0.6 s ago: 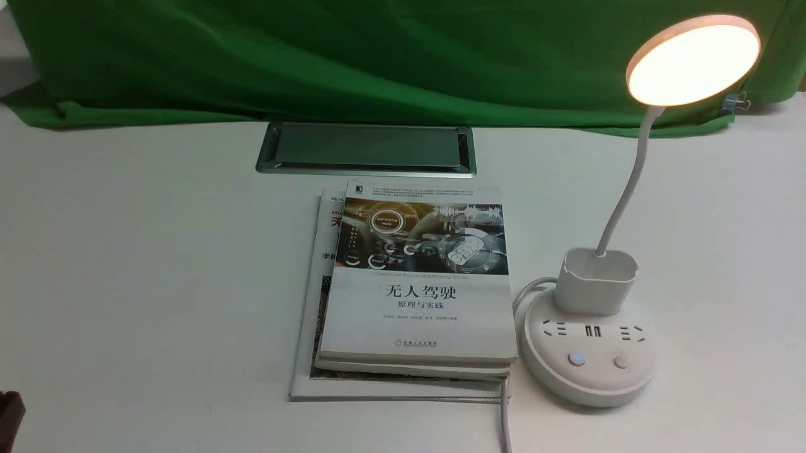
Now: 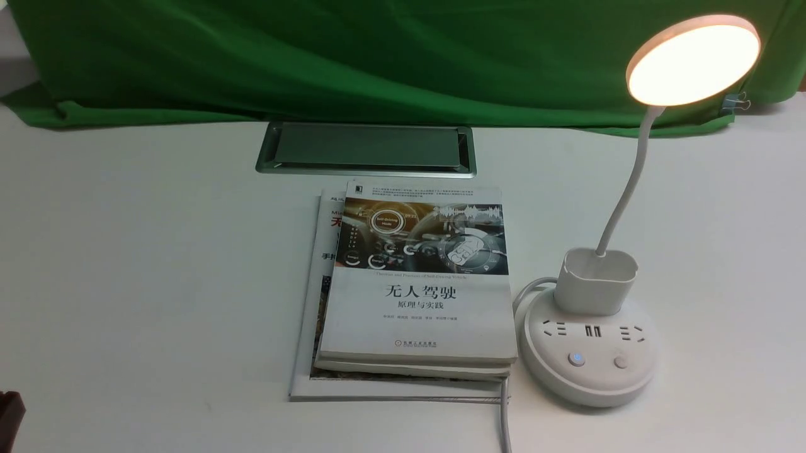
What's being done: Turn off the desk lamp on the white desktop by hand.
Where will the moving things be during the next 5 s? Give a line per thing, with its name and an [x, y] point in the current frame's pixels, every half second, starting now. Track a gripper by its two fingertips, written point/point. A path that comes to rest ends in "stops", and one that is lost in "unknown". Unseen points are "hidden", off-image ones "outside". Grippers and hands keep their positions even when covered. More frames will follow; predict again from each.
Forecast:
robot's right gripper: outside outside outside [706, 368]/[710, 367] [627, 358]/[630, 357] [617, 368]/[620, 367] [621, 350]/[624, 349] [619, 354]/[622, 354] [626, 336]/[629, 335] [616, 347]/[620, 347] [627, 330]/[631, 330]

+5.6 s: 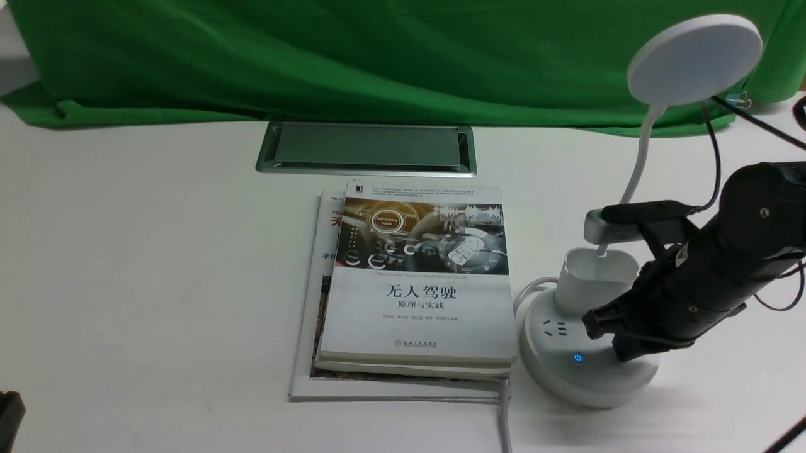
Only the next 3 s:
robot's right gripper: [622, 348]/[625, 348] [693, 363]/[696, 362] [777, 367]/[782, 365] outside outside stops

